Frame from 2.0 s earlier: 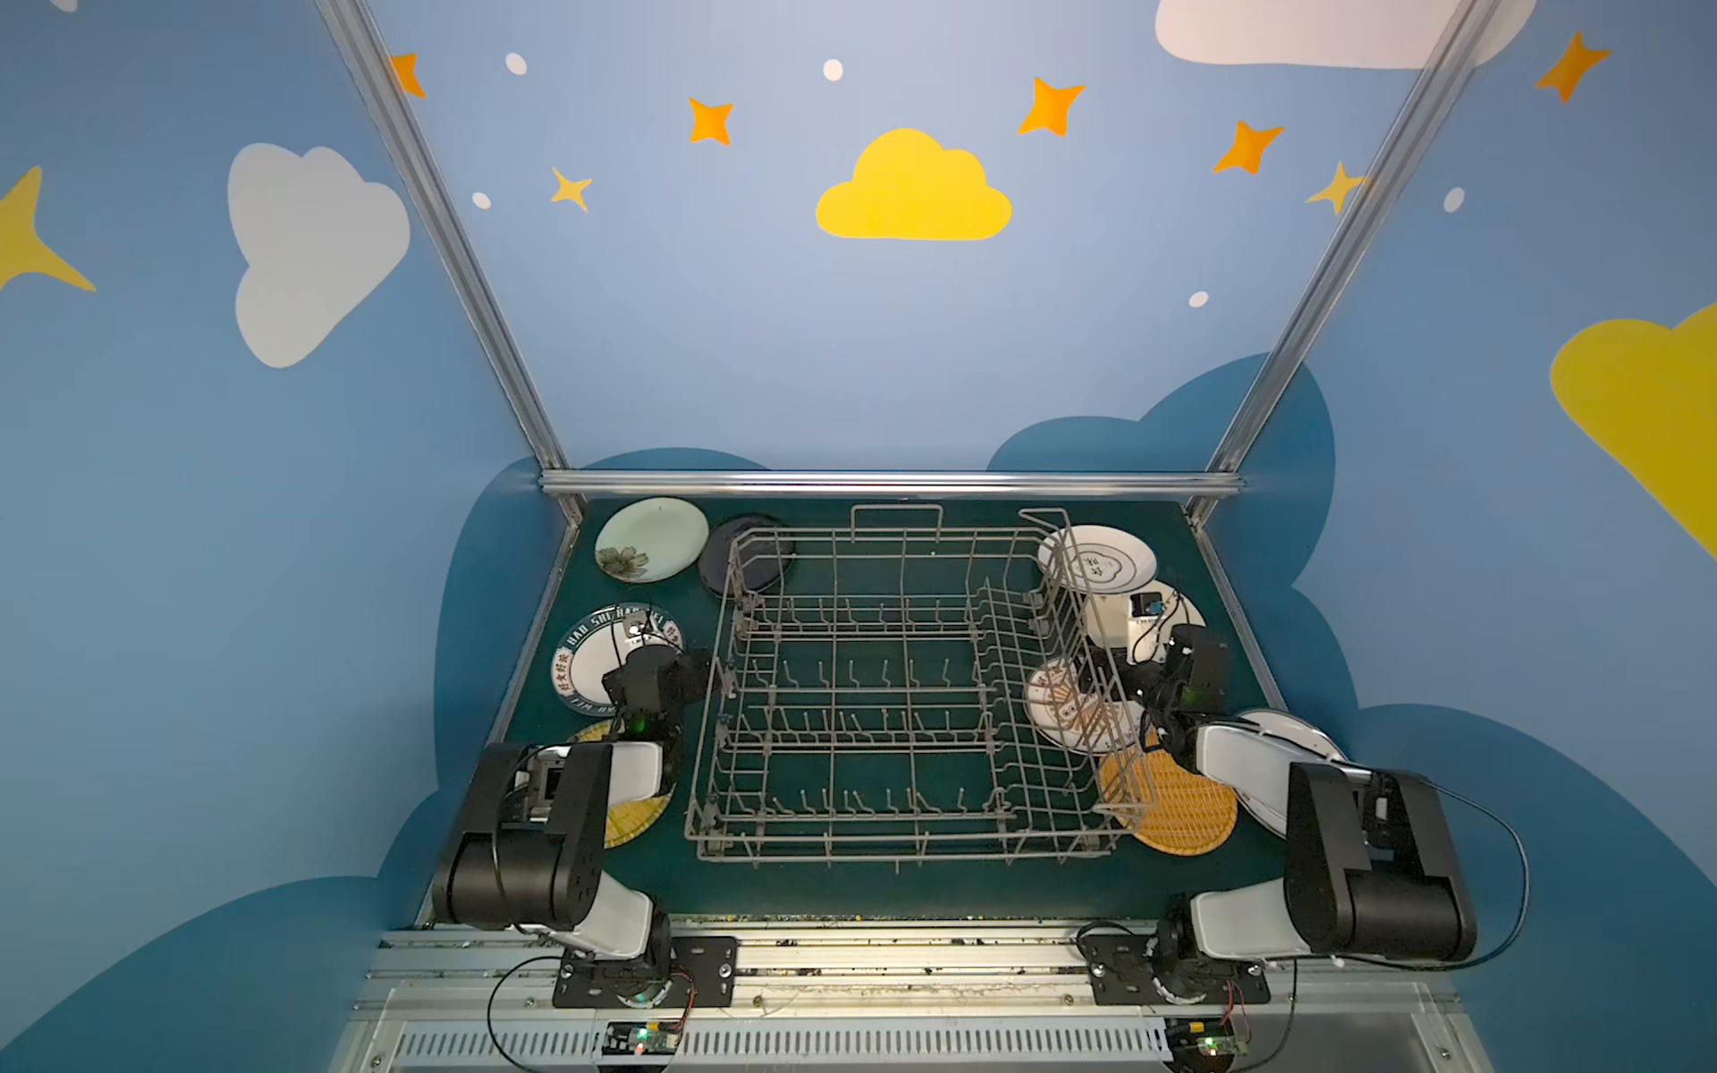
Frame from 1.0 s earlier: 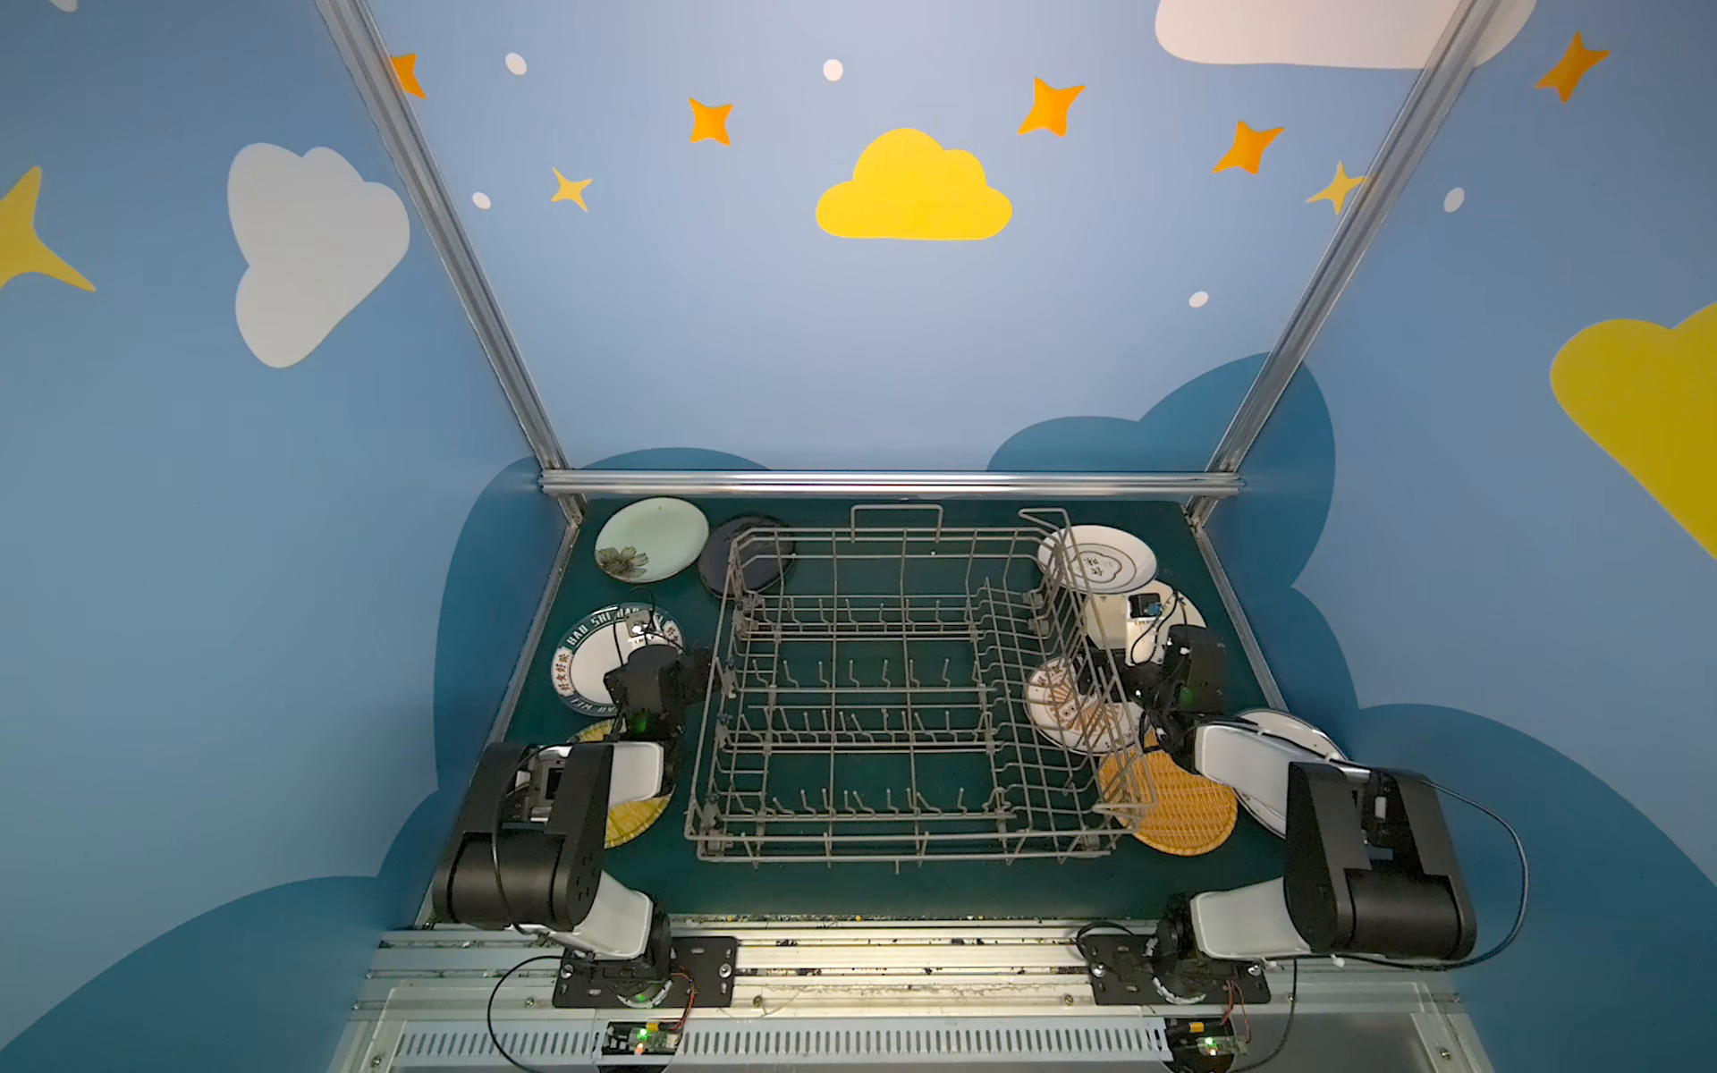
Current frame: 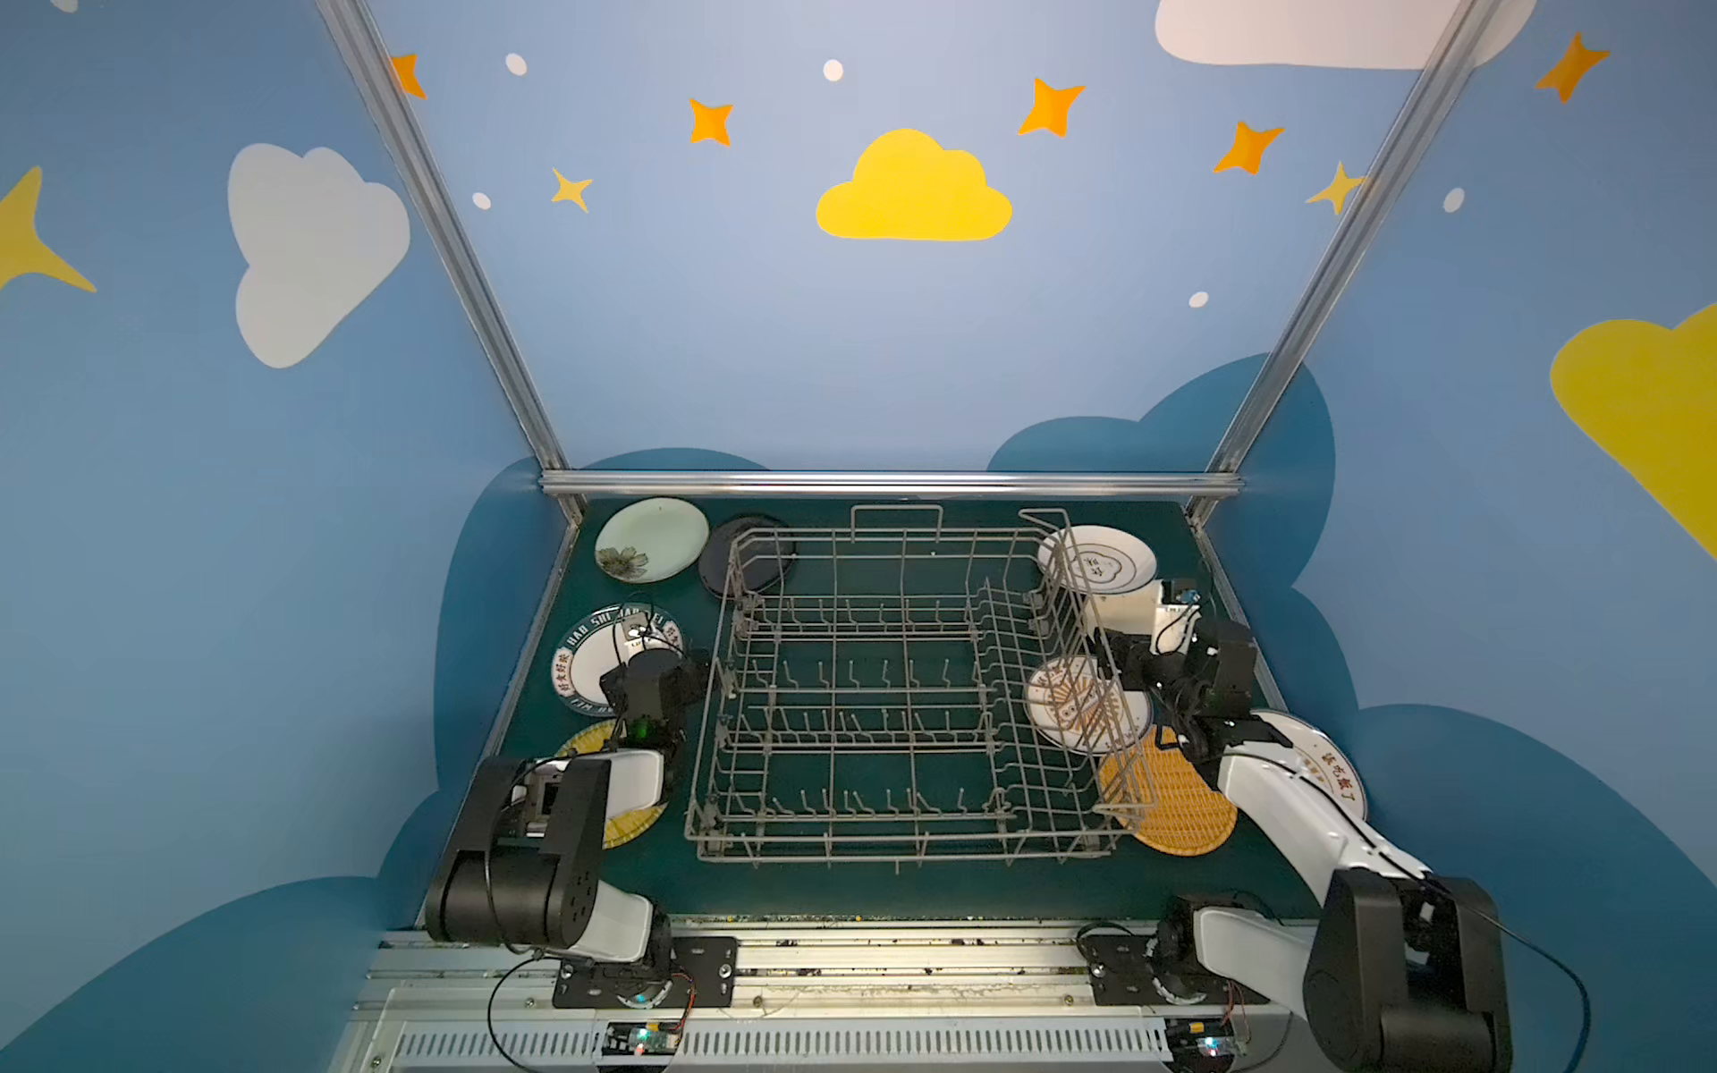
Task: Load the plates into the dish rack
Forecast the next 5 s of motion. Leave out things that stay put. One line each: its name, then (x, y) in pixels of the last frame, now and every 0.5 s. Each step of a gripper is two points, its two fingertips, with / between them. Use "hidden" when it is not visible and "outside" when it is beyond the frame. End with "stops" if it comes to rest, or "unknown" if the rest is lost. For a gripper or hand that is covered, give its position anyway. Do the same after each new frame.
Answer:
left gripper: (625, 676)/(692, 673) (601, 630)/(660, 630) (666, 571)/(699, 595) (801, 588)/(809, 614) (832, 609)/(832, 630) (832, 609)/(832, 630) (831, 610)/(831, 632) (829, 613)/(829, 635) (821, 617)/(821, 638) stops
right gripper: (1116, 652)/(1159, 668) (1132, 636)/(1151, 604) (1155, 645)/(1178, 619) (1140, 687)/(1165, 667) (1131, 710)/(1150, 690) (1128, 708)/(1143, 687) (1136, 680)/(1148, 654) (1161, 628)/(1167, 593) (1146, 587)/(1140, 558) (1132, 585)/(1127, 563) (1127, 585)/(1124, 566)

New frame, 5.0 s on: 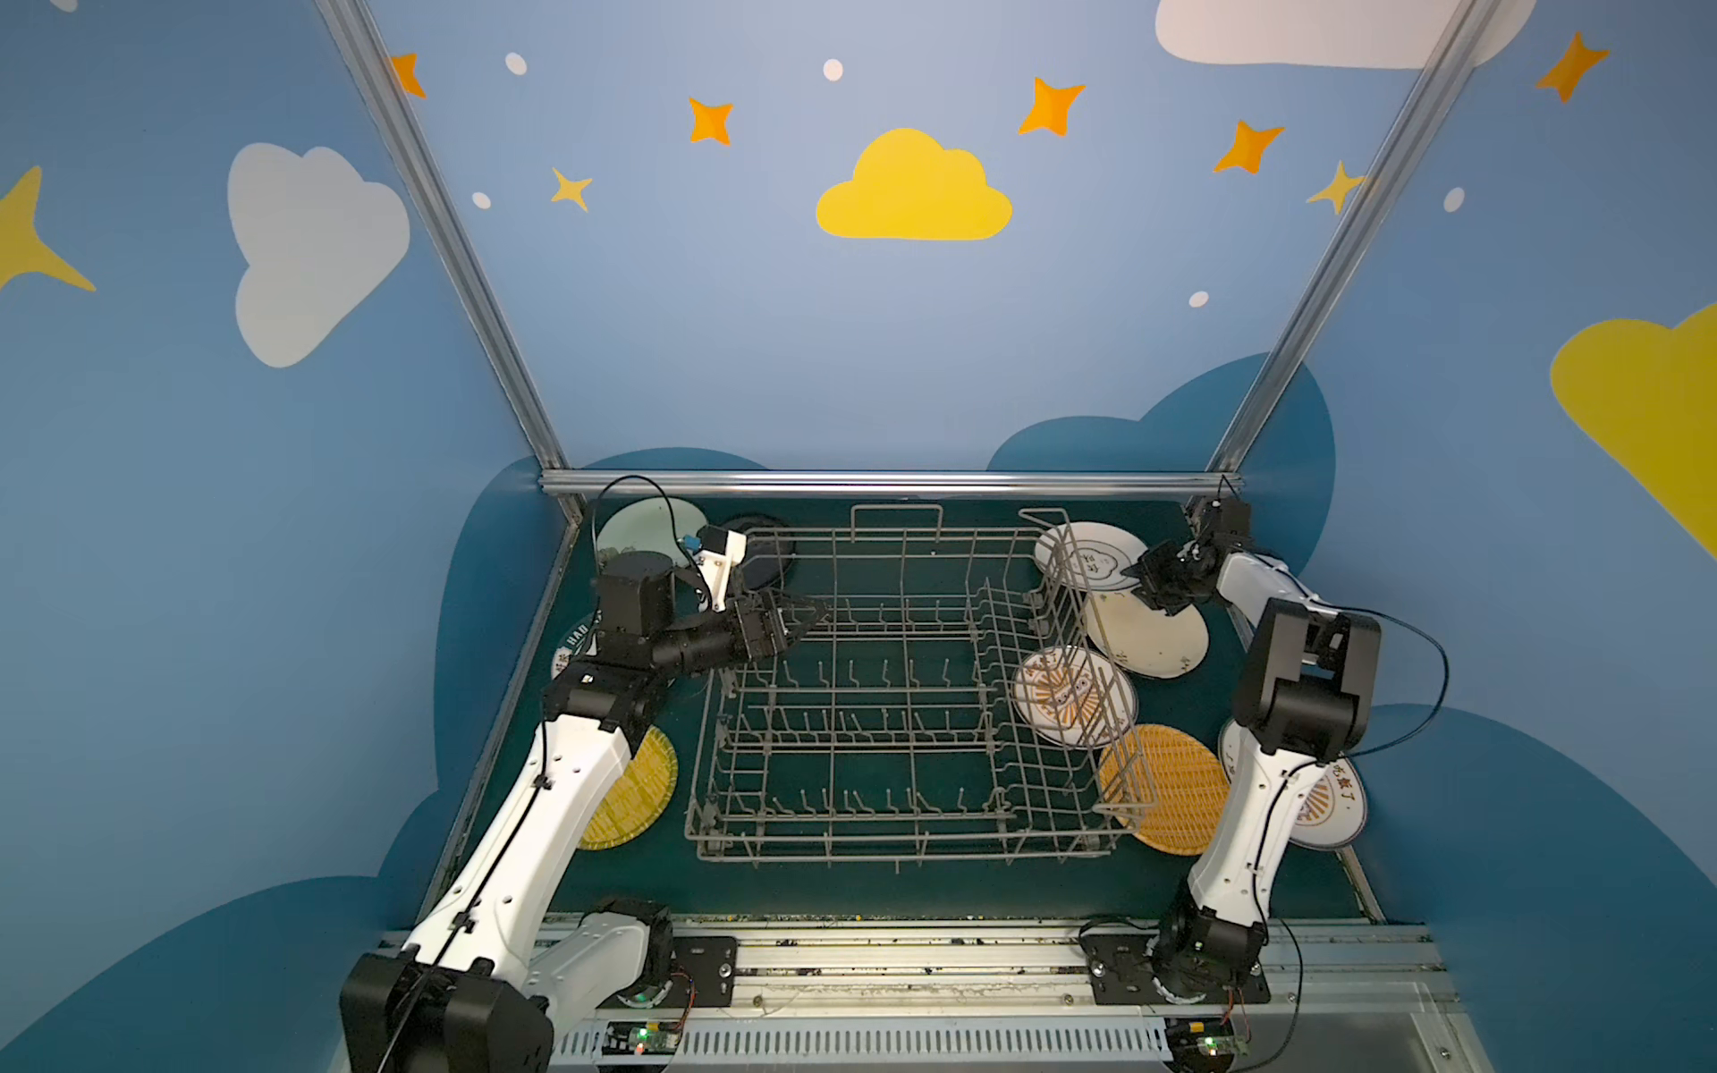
white plate with black emblem: (1092, 558) (1092, 555) (1092, 553) (1170, 504) (1176, 453) (1049, 500) (888, 571) (883, 588) (818, 593) (735, 622) (719, 587)
left gripper: (813, 612)/(813, 633) (813, 612)/(813, 633) (813, 612)/(813, 633) (813, 612)/(813, 633) (811, 603)/(813, 622) (811, 591)/(815, 609) (813, 579)/(818, 596) (834, 594)/(832, 603) (778, 605)/(777, 613) (708, 628)/(716, 633) (711, 582)/(722, 585)
right gripper: (1127, 585)/(1124, 566) (1128, 576)/(1126, 566) (1132, 568)/(1131, 559) (1197, 520)/(1194, 512) (1208, 507)/(1205, 499) (1099, 539)/(1098, 531) (960, 582)/(960, 574) (956, 596)/(956, 588) (954, 614)/(957, 582) (1001, 652)/(1006, 622) (1027, 684)/(1025, 652)

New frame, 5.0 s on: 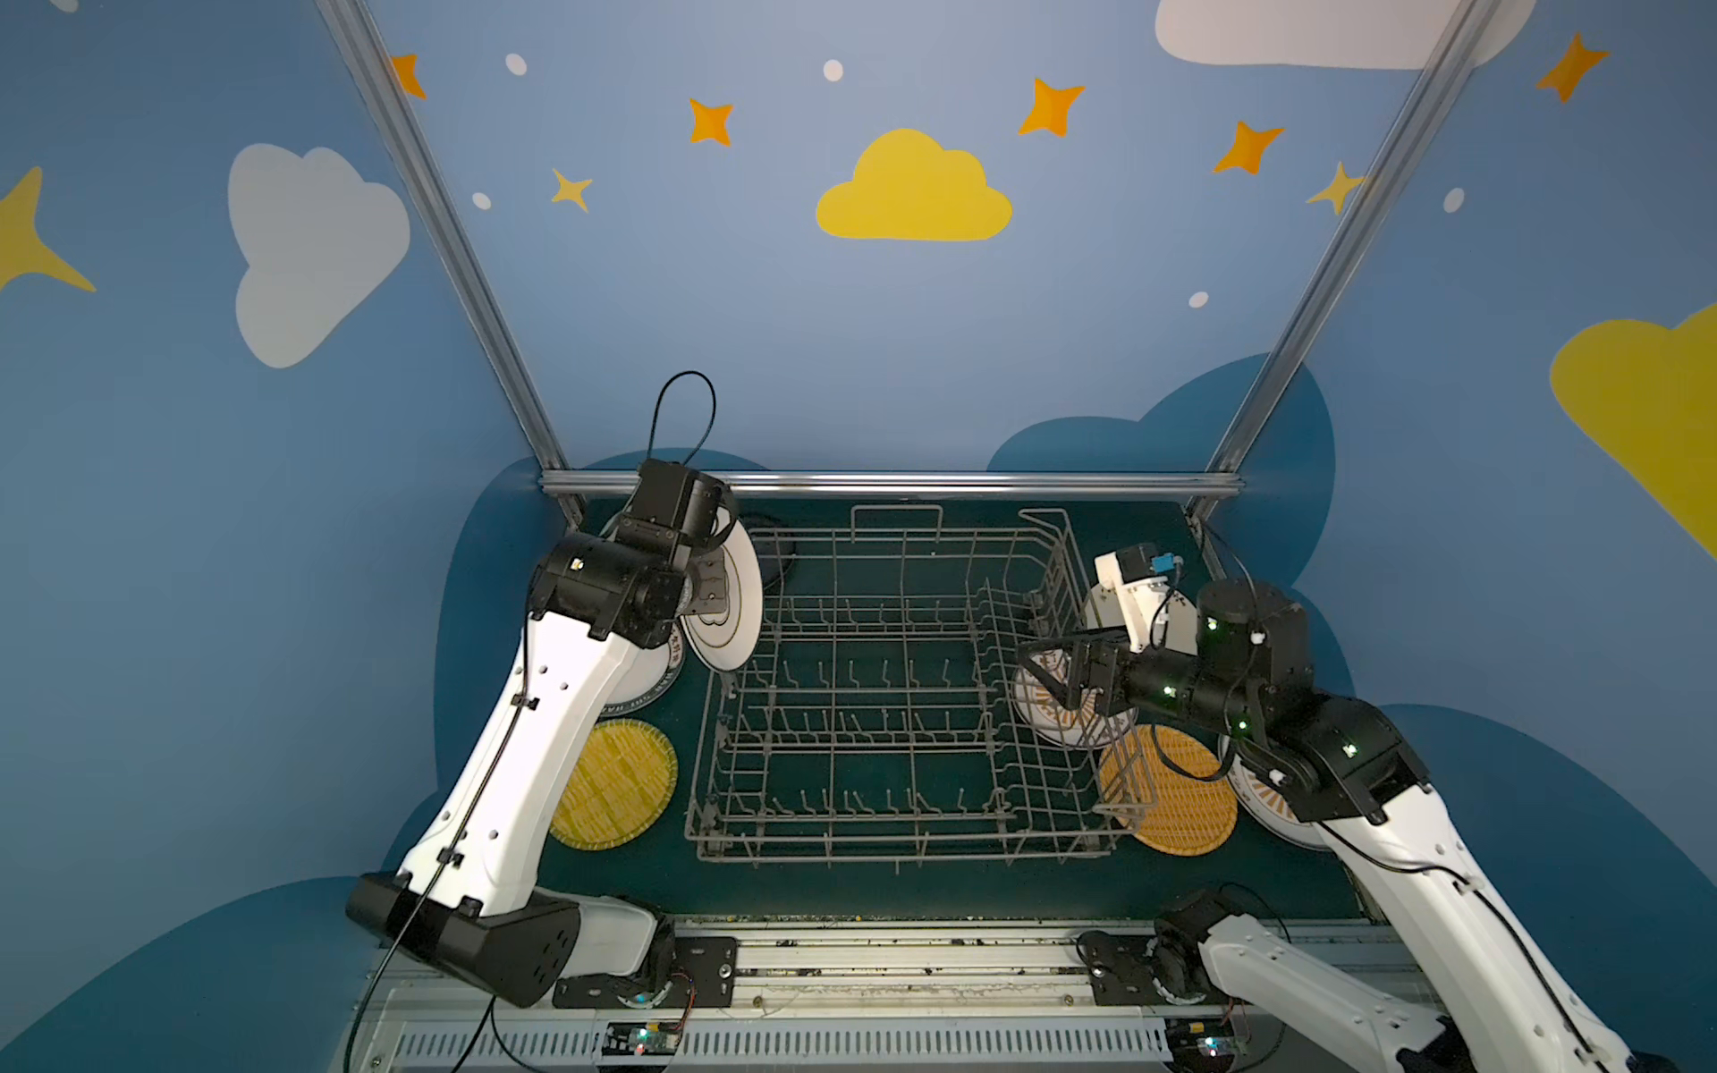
white plate with black emblem: (719, 587) (748, 598) (762, 609) (766, 621) stops
left gripper: (711, 582)/(722, 585) (746, 577)/(757, 579) (762, 585)/(773, 587) (765, 595)/(776, 598) (767, 604)/(779, 606) (765, 605)/(783, 608) (752, 614)/(793, 614) (760, 597)/(786, 615) (777, 578)/(782, 619) (821, 627)/(814, 663) (875, 637)/(871, 667)
right gripper: (1027, 684)/(1025, 652) (1027, 687)/(1025, 655) (1022, 684)/(1022, 652) (1019, 686)/(1021, 653) (1017, 687)/(1020, 655) (1017, 687)/(1020, 655) (1017, 687)/(1020, 655) (1024, 671)/(1025, 638) (1034, 651)/(1032, 618) (1072, 617)/(1071, 585) (1162, 592)/(1180, 558)

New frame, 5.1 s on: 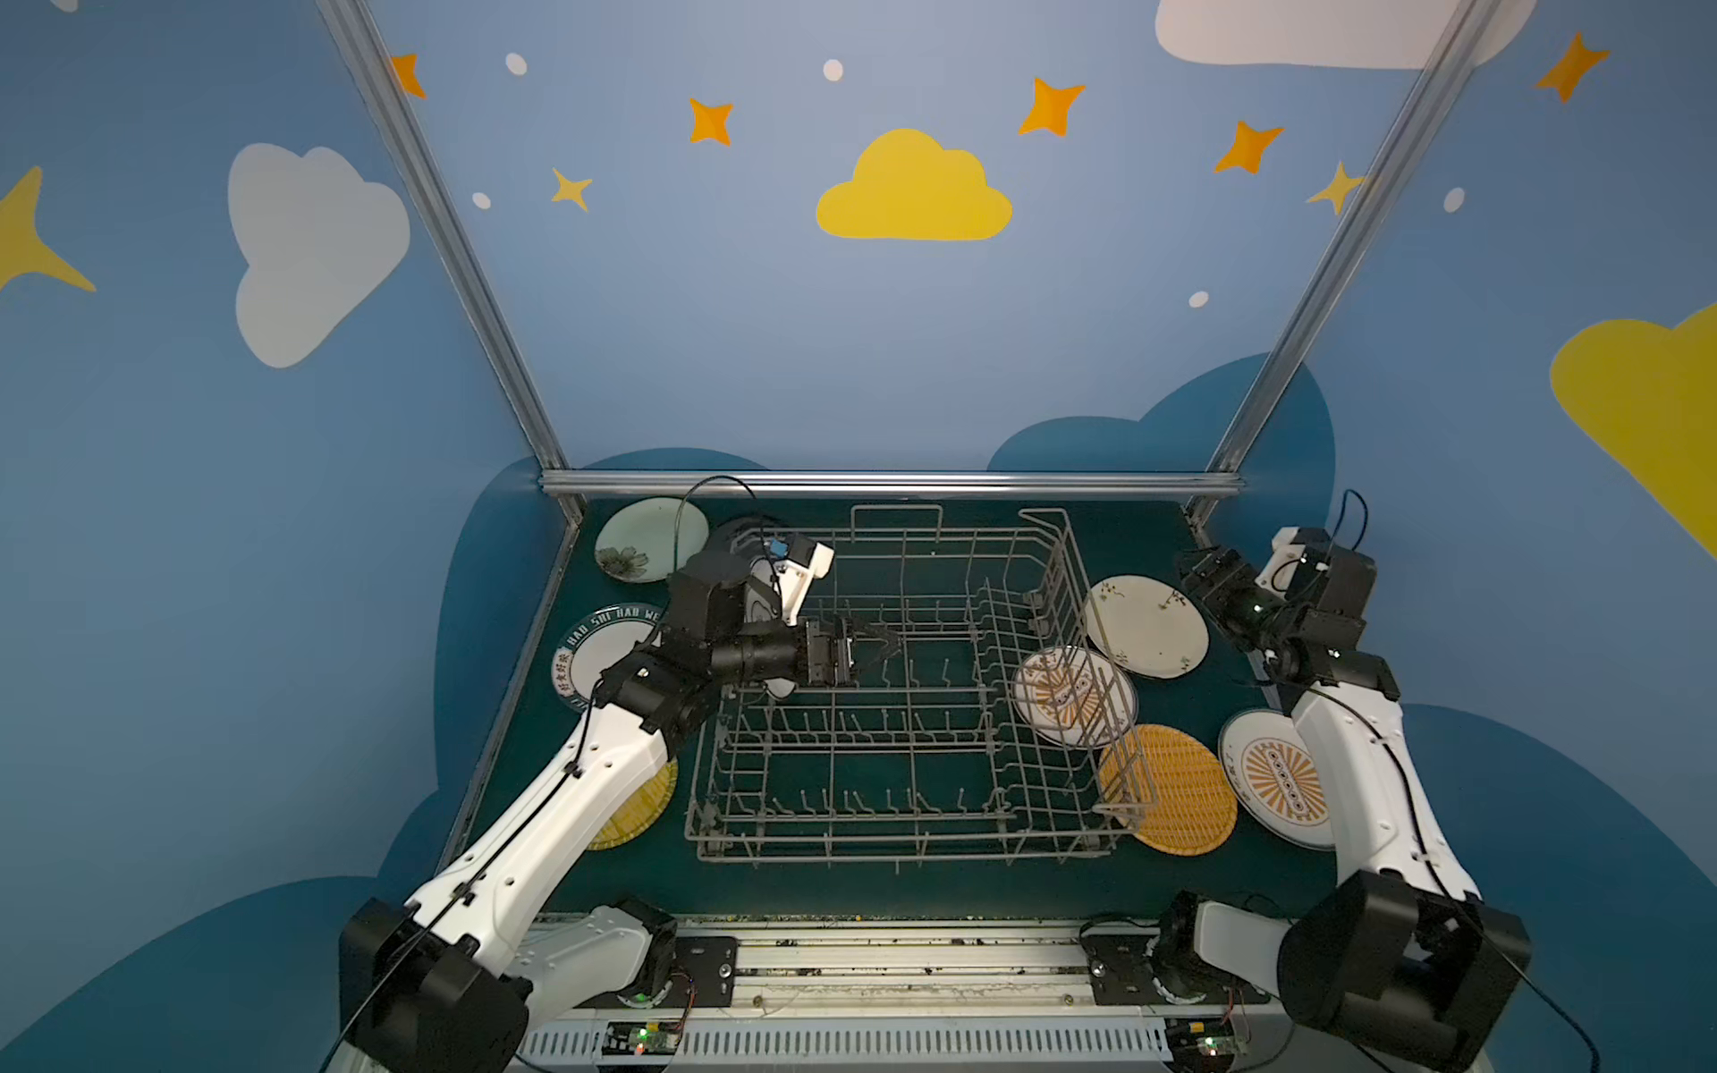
cream floral plate: (1146, 628) (1146, 628) (1146, 628) (1146, 628) (1140, 617) (1132, 604) (1135, 599) (1145, 581) (1166, 542) (1179, 500) (1139, 478)
right gripper: (1180, 587)/(1202, 553) (1191, 638)/(1201, 608) (1179, 681)/(1172, 651) (1172, 675)/(1165, 650) (1166, 661)/(1162, 643) (1162, 649)/(1159, 639) (1164, 645)/(1162, 637) (1171, 629)/(1171, 621) (1191, 596)/(1192, 587) (1207, 557)/(1210, 549) (1177, 535)/(1179, 527)

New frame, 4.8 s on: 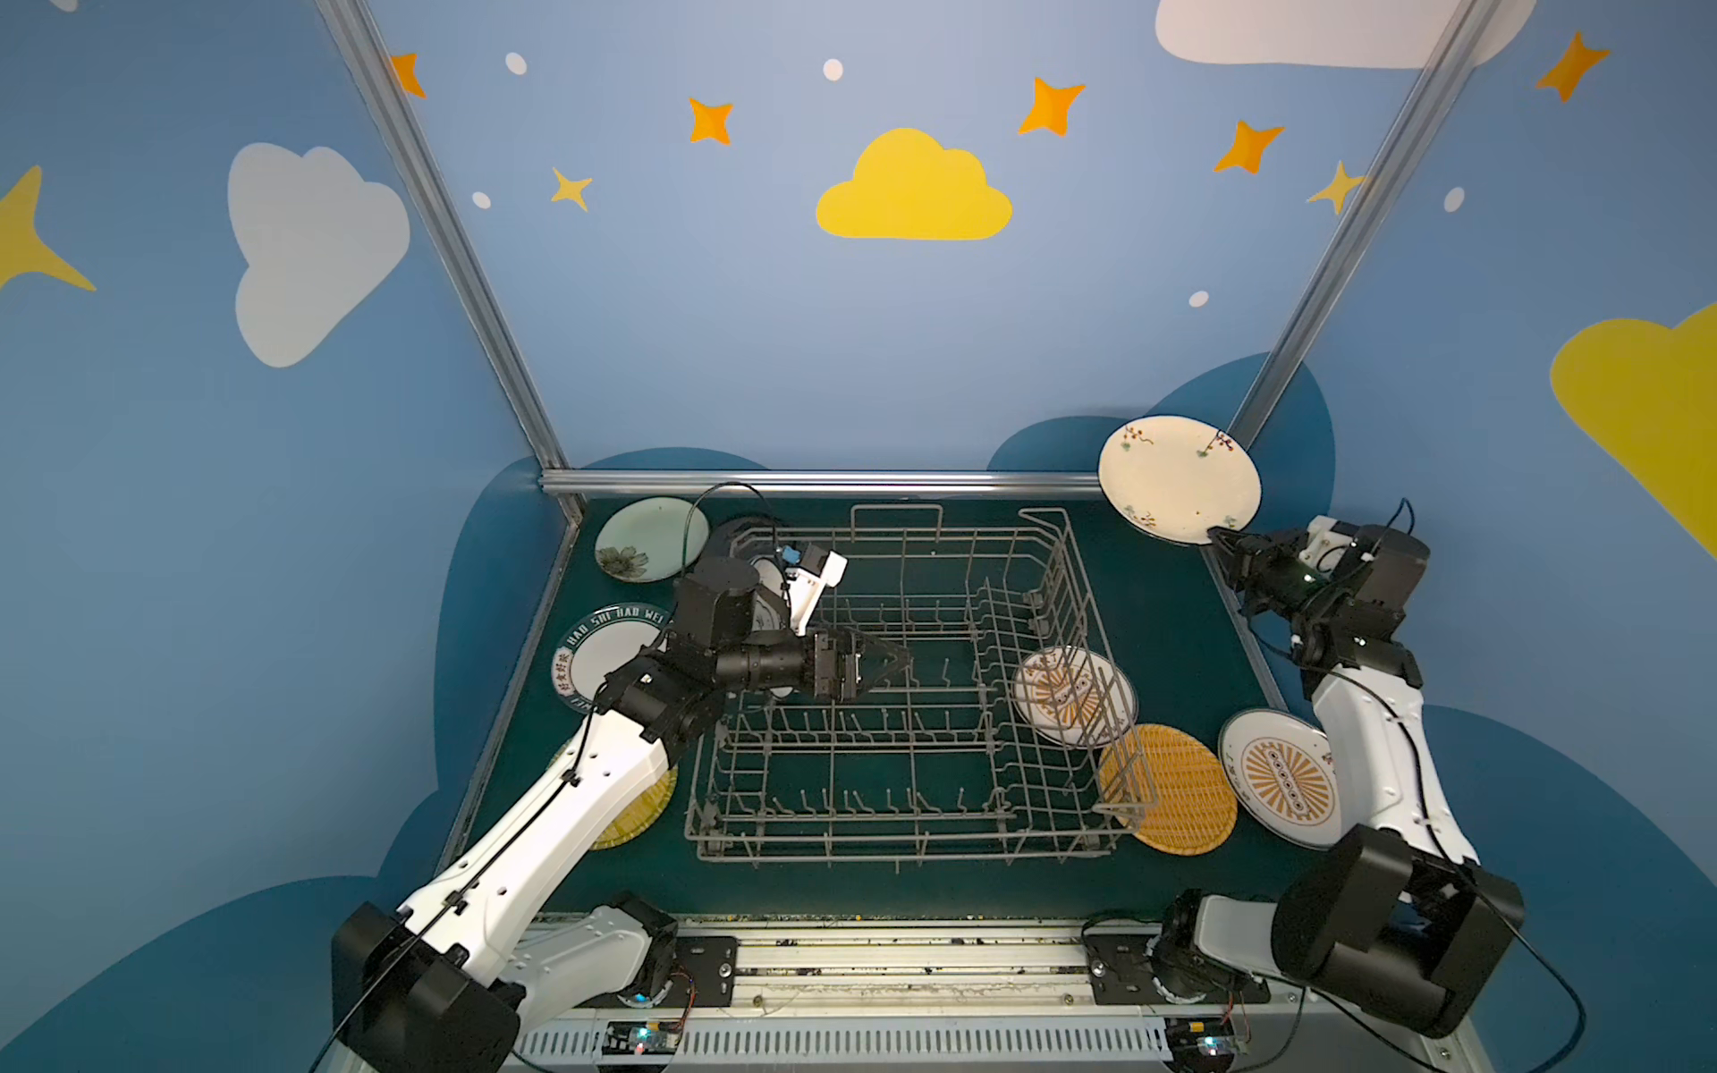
cream floral plate: (1178, 480) (1081, 475) (1021, 494) (986, 512) (977, 521) (970, 525) (890, 552) (787, 604) (774, 614) (780, 610) (791, 615)
left gripper: (899, 649)/(896, 673) (899, 626)/(898, 652) (892, 581)/(903, 604) (911, 535)/(922, 550) (926, 526)/(928, 535) (926, 530)/(926, 538) (849, 553)/(847, 561) (755, 600)/(762, 606) (760, 591)/(770, 594) (775, 581)/(786, 584) (789, 584)/(800, 586)
right gripper: (1210, 536)/(1213, 528) (1127, 532)/(1127, 524) (1073, 545)/(1073, 536) (1044, 558)/(1044, 550) (1036, 565)/(1036, 557) (1027, 570)/(1029, 562) (1019, 573)/(1023, 553) (1009, 588)/(1014, 566) (1003, 610)/(1008, 592) (1001, 618)/(1006, 599) (994, 624)/(1000, 605)

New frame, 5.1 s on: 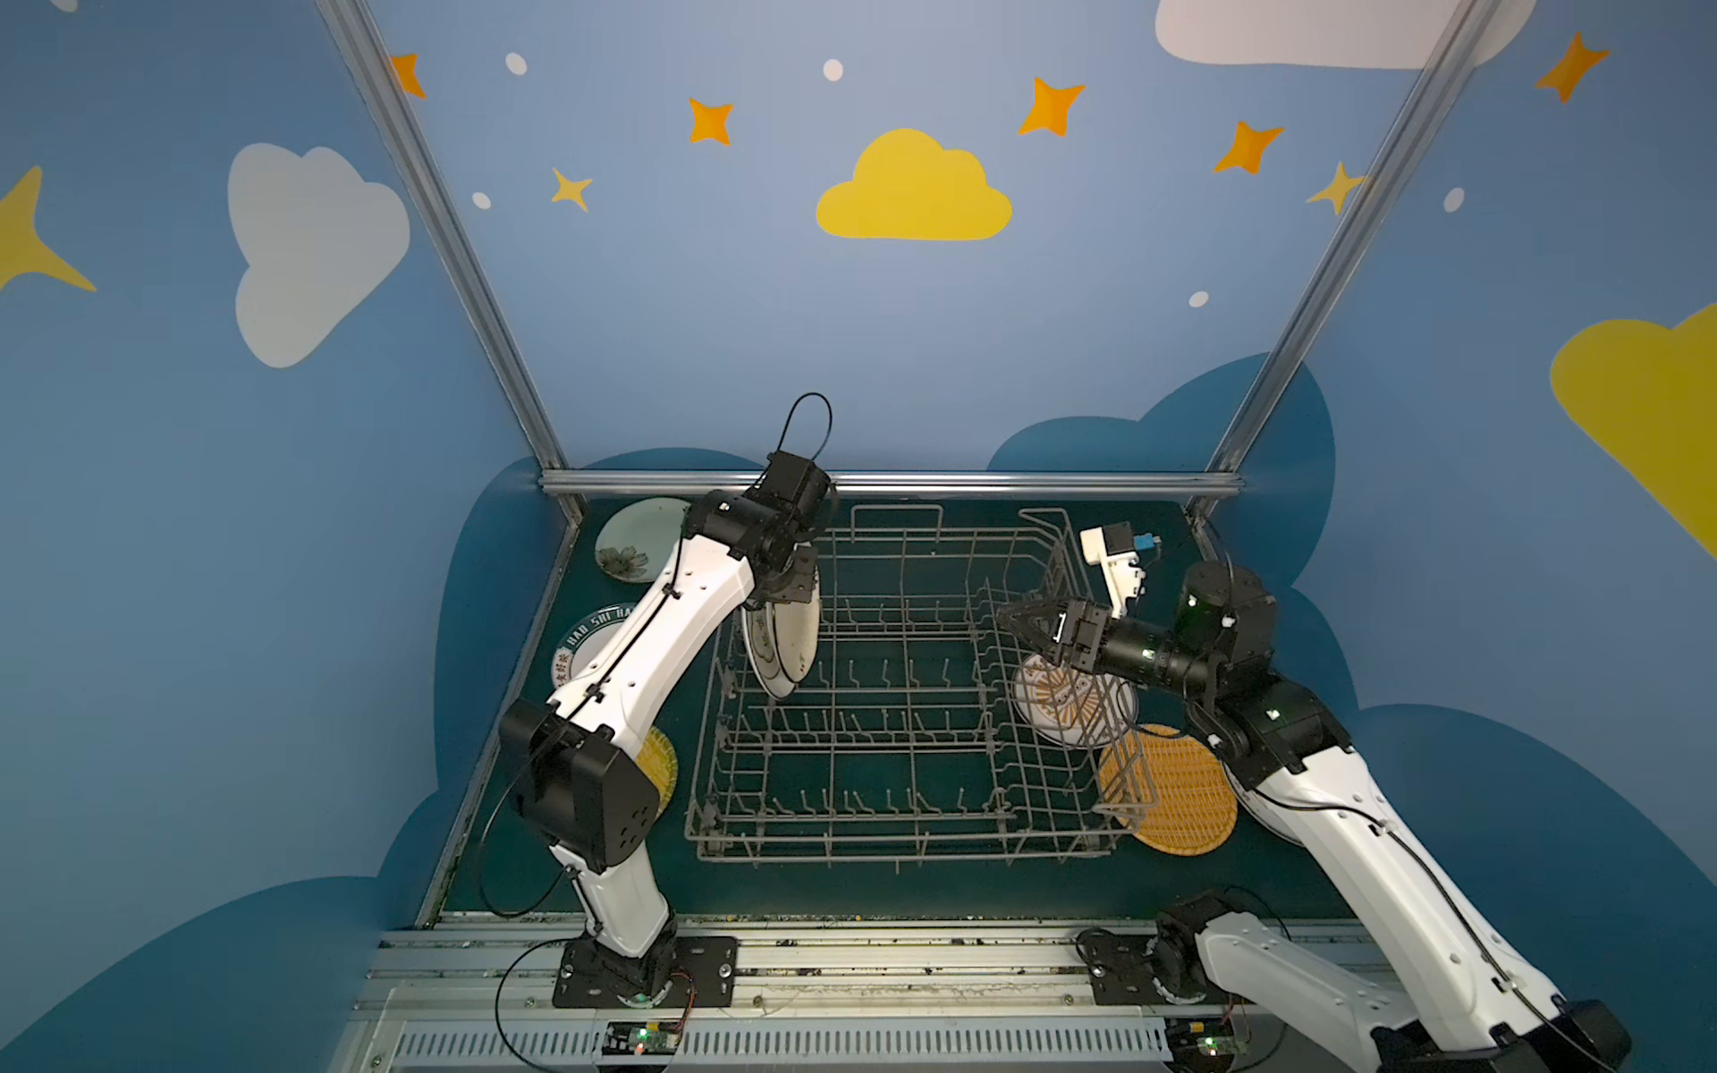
left gripper: (791, 585)/(802, 587) (799, 596)/(810, 598) (788, 598)/(809, 600) (775, 600)/(810, 600) (768, 582)/(808, 582) (789, 537)/(810, 552) (829, 572)/(825, 604) (845, 636)/(837, 663) stops
right gripper: (993, 625)/(998, 606) (990, 625)/(995, 606) (988, 628)/(994, 609) (987, 631)/(993, 612) (991, 633)/(996, 614) (1003, 626)/(1009, 606) (1079, 630)/(1091, 606) (1164, 633)/(1183, 606) (1133, 667)/(1153, 643) (1127, 689)/(1138, 665) (1119, 703)/(1127, 681)

